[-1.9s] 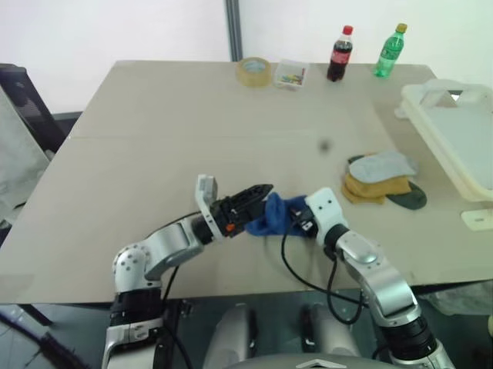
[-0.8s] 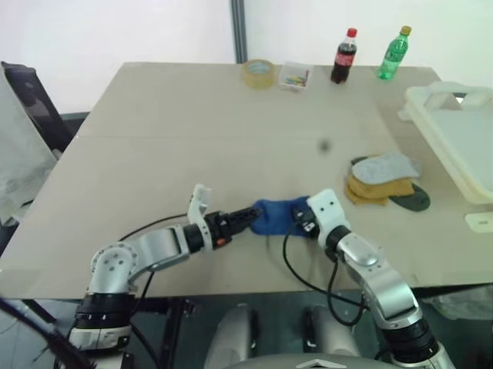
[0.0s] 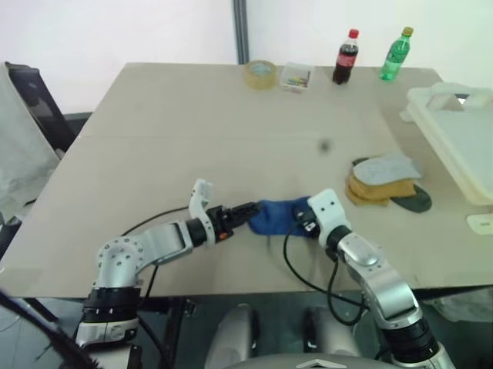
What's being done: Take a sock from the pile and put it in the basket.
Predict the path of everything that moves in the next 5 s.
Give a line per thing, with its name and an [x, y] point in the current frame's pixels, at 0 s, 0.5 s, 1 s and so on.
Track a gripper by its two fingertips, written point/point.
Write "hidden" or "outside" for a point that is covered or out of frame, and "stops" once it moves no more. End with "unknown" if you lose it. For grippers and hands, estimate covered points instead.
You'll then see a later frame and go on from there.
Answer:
blue sock: [283, 218] [288, 216] [300, 214] [317, 218] [311, 218] [305, 218] [306, 218] [308, 218] [311, 216] [311, 213] [310, 211]
left gripper: [262, 205]/[260, 210] [274, 199]/[272, 205] [288, 181]/[284, 201] [302, 176]/[298, 197] [292, 191]/[289, 204] [282, 207]/[280, 212] [286, 209]/[283, 216] [294, 210]/[290, 220] [299, 203]/[295, 215] [301, 193]/[297, 206] [301, 184]/[297, 198]
right gripper: [293, 212]/[299, 209] [295, 212]/[300, 208] [300, 214]/[306, 211] [334, 214]/[339, 210] [328, 219]/[333, 215] [322, 224]/[328, 220] [321, 225]/[326, 221] stops

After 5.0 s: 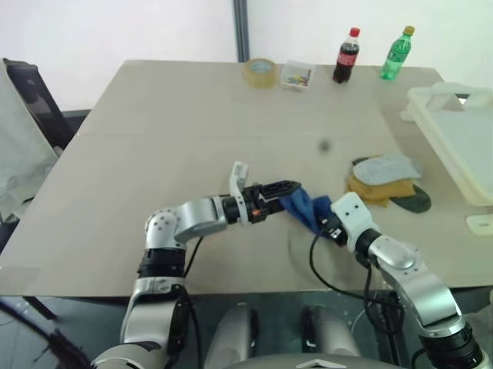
blue sock: [310, 211] [317, 213] [324, 215] [330, 217] [331, 218] [328, 215] [325, 212] [339, 201] [405, 162] [471, 123] [470, 137]
left gripper: [301, 184]/[297, 198] [314, 190]/[310, 201] [327, 195]/[323, 205] [340, 205]/[337, 213] [340, 204]/[337, 212] [327, 206]/[320, 208] [314, 208]/[302, 204] [304, 211]/[289, 193] [320, 198]/[303, 177] [336, 186]/[317, 160] [333, 184]/[315, 158]
right gripper: [318, 222]/[324, 218] [329, 226]/[342, 216] [339, 230]/[360, 213] [333, 230]/[359, 206] [338, 215]/[360, 208] [336, 216]/[351, 210] [334, 217]/[342, 212] [349, 209]/[353, 205] [417, 172]/[420, 167] [484, 135]/[488, 129] [484, 113]/[491, 105]

